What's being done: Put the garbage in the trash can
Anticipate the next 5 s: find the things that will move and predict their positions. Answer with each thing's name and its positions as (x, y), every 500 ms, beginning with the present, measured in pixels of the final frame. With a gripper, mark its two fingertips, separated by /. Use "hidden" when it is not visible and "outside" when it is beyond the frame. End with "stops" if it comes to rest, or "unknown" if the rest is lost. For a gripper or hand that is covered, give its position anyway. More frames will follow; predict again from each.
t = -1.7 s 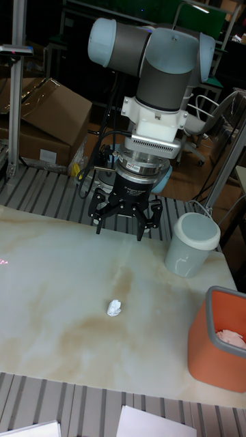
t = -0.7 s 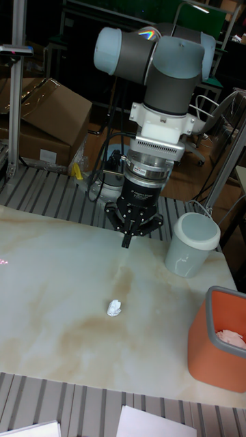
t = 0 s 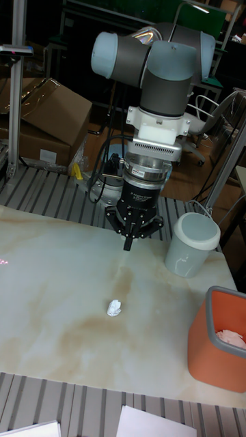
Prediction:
crumpled white paper ball: (114, 308) (114, 308) (114, 308) (114, 308) (114, 308) (114, 308) (114, 308) (114, 308) (114, 308) (113, 309) (115, 295)
black two-finger gripper: (125, 250)/(128, 250) (126, 250)/(129, 250) (122, 254)/(132, 254) (113, 265)/(140, 265) (104, 282)/(136, 283) (101, 296)/(131, 298) (98, 308)/(127, 310) (100, 308)/(126, 311) (104, 311)/(122, 313) (110, 313)/(117, 314) (112, 299)/(118, 300)

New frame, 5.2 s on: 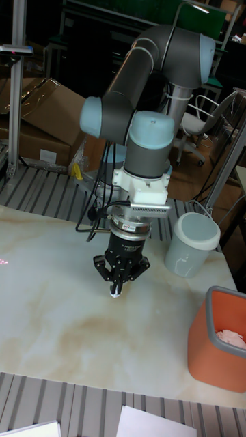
crumpled white paper ball: (116, 290) (131, 276) (147, 262) (159, 251) (170, 240) (180, 233) (186, 233) (192, 234) stops
black two-finger gripper: (113, 293)/(119, 294) (129, 279)/(134, 280) (145, 265)/(150, 266) (157, 254)/(162, 254) (168, 243)/(174, 243) (178, 236)/(183, 237) (184, 236)/(189, 237) (190, 237)/(195, 237) (188, 235)/(197, 235) (184, 232)/(198, 233) (180, 230)/(198, 230)

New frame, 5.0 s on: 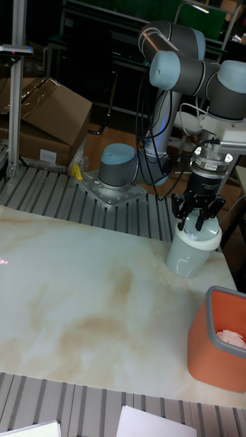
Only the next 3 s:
black two-finger gripper: (180, 230)/(198, 230) (178, 232)/(196, 232) (176, 233)/(193, 233) (175, 235)/(191, 235) (168, 227)/(182, 227) (156, 233)/(165, 233) (145, 238)/(148, 238)

